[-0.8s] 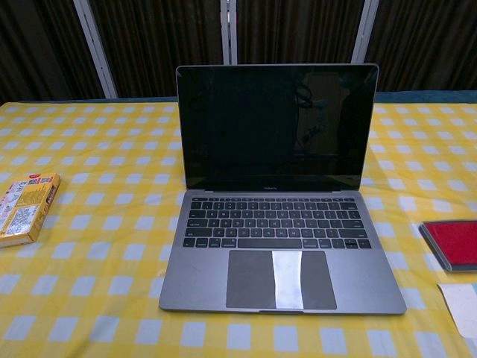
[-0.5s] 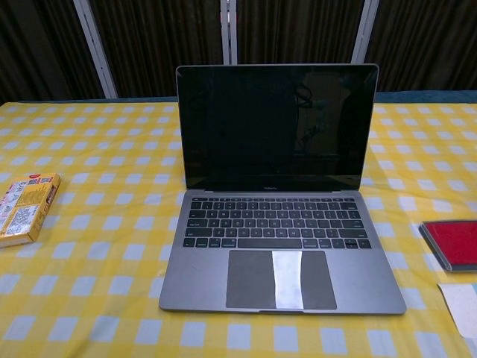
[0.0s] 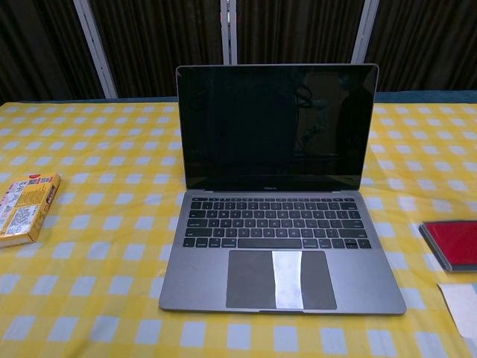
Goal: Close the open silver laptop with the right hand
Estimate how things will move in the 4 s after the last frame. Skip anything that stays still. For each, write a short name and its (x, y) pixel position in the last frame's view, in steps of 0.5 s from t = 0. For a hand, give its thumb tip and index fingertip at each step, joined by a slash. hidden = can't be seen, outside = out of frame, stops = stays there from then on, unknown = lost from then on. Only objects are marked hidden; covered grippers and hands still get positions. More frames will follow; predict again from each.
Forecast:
silver laptop: (278, 191) (278, 191) (278, 191) (278, 191) (276, 197) (275, 220) (277, 253) stops
right robot hand: outside outside (356, 20)/(310, 34) (338, 48)/(300, 68) (338, 54)/(295, 80) (341, 94)/(291, 132) (359, 178)/(309, 216) (373, 230)/(324, 257) (372, 243)/(323, 267)

